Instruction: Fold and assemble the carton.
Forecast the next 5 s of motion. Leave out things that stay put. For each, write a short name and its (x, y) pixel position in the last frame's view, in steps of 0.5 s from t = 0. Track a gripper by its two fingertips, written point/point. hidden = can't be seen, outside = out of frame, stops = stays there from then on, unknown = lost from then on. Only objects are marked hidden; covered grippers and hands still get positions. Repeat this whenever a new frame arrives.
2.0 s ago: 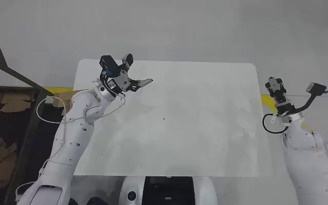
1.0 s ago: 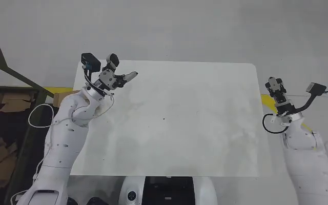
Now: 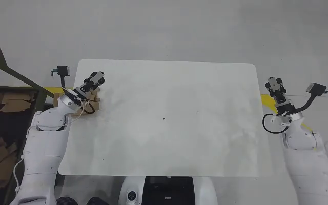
brown cardboard carton: (78, 101) (78, 101) (78, 101) (78, 101) (78, 101) (78, 101) (78, 100) (75, 90) (85, 79) (122, 76) (150, 84)
robot's left gripper: (101, 75)/(102, 73) (94, 74)/(91, 69) (60, 83)/(44, 75) (34, 95)/(16, 83) (48, 110)/(36, 95) (61, 106)/(53, 91) (62, 101)/(59, 93) (52, 87)/(52, 87) (58, 63)/(58, 62) (101, 52)/(101, 52) (141, 63)/(141, 63)

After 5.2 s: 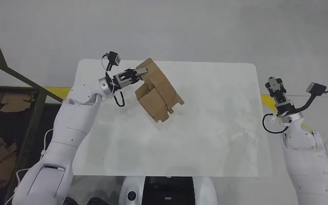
brown cardboard carton: (158, 91) (162, 96) (162, 96) (162, 96) (162, 96) (162, 96) (162, 96) (162, 97) (165, 97) (180, 90) (188, 83)
robot's left gripper: (148, 69)/(148, 69) (153, 74)/(153, 74) (153, 74)/(153, 74) (153, 74)/(153, 74) (153, 74)/(153, 74) (153, 74)/(153, 74) (153, 74)/(153, 74) (153, 74)/(153, 74) (154, 76)/(153, 72) (151, 80)/(148, 70) (151, 80)/(148, 70)
robot's right gripper: (271, 78)/(272, 78) (271, 78)/(272, 78) (271, 78)/(271, 78) (235, 96)/(235, 91) (205, 112)/(197, 106) (201, 106)/(192, 104) (186, 106)/(179, 104) (177, 103)/(176, 103) (181, 104)/(180, 104) (198, 96)/(197, 96) (202, 92)/(202, 92)

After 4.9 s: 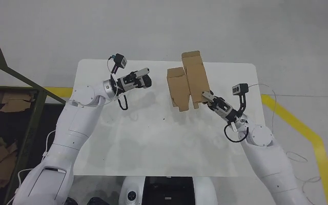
brown cardboard carton: (188, 83) (188, 83) (185, 85) (182, 88) (181, 87) (178, 90) (172, 105) (173, 111) (174, 117) (182, 104) (176, 101)
robot's left gripper: (151, 80)/(148, 70) (151, 80)/(148, 69) (164, 91)/(161, 77) (173, 99)/(171, 87) (174, 93)/(174, 85) (171, 89)/(171, 89) (165, 104)/(165, 104) (167, 112)/(167, 112) (168, 114)/(168, 114) (163, 97)/(157, 87) (163, 94)/(160, 83)
robot's right gripper: (202, 92)/(202, 92) (202, 92)/(202, 92) (194, 96)/(194, 96) (193, 99)/(193, 99) (192, 98)/(192, 98) (205, 94)/(197, 101) (204, 95)/(195, 107) (189, 109)/(186, 116) (183, 117)/(183, 118) (190, 107)/(190, 107) (182, 108)/(182, 108)

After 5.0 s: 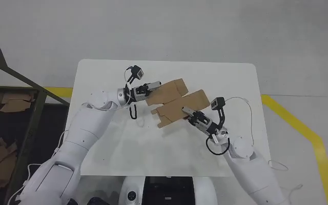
brown cardboard carton: (176, 101) (177, 101) (177, 102) (175, 104) (174, 108) (175, 107) (182, 103) (188, 104) stops
robot's left gripper: (163, 94)/(160, 83) (165, 90)/(165, 83) (167, 87)/(167, 87) (164, 88)/(164, 88) (165, 92)/(165, 92) (166, 92)/(166, 92) (162, 91)/(156, 80) (163, 96)/(155, 80) (166, 95)/(159, 79) (167, 94)/(161, 78) (168, 94)/(165, 81)
robot's right gripper: (182, 108)/(182, 108) (185, 106)/(185, 106) (184, 107)/(184, 107) (206, 101)/(192, 109) (200, 107)/(190, 112) (191, 111)/(191, 111) (197, 108)/(196, 108) (202, 110)/(202, 110) (204, 109)/(204, 109) (201, 110)/(201, 110) (200, 111)/(200, 111)

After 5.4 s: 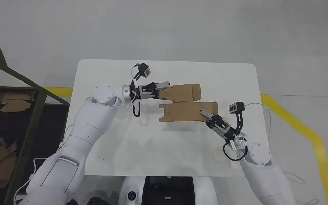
brown cardboard carton: (187, 104) (186, 103) (186, 102) (185, 102) (186, 100) (178, 103) (178, 110) (179, 114) (181, 116) (182, 118) (183, 119)
robot's left gripper: (169, 93)/(168, 83) (169, 91)/(171, 86) (170, 93)/(172, 90) (171, 92)/(171, 92) (171, 90)/(171, 90) (171, 94)/(171, 94) (173, 103)/(173, 103) (173, 105)/(173, 105) (175, 106)/(175, 106) stops
robot's right gripper: (200, 110)/(200, 110) (200, 110)/(199, 110) (200, 109)/(199, 109) (198, 109)/(198, 109) (202, 107)/(200, 109) (231, 101)/(217, 106) (205, 107)/(198, 109) (197, 109)/(193, 111) (191, 112)/(188, 114) (187, 113)/(185, 114) (185, 114)/(185, 114)

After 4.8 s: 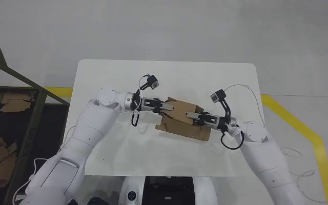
brown cardboard carton: (183, 119) (184, 118) (183, 118) (180, 121) (179, 122) (180, 122) (180, 122) (179, 122) (183, 116) (187, 109) (190, 104)
robot's left gripper: (174, 108)/(174, 108) (172, 108)/(170, 101) (172, 109)/(164, 100) (177, 110)/(170, 101) (180, 113)/(176, 106) (173, 102)/(166, 93) (170, 99)/(165, 91) (174, 101)/(169, 93) (172, 100)/(168, 93) (174, 105)/(169, 98) (176, 107)/(173, 100)
robot's right gripper: (186, 114)/(186, 114) (185, 113)/(185, 113) (184, 113)/(184, 113) (179, 117)/(179, 117) (179, 118)/(179, 118) (184, 114)/(184, 114) (182, 119)/(182, 119) (180, 119)/(180, 119) (187, 110)/(187, 110) (191, 104)/(191, 104) (192, 99)/(192, 99)

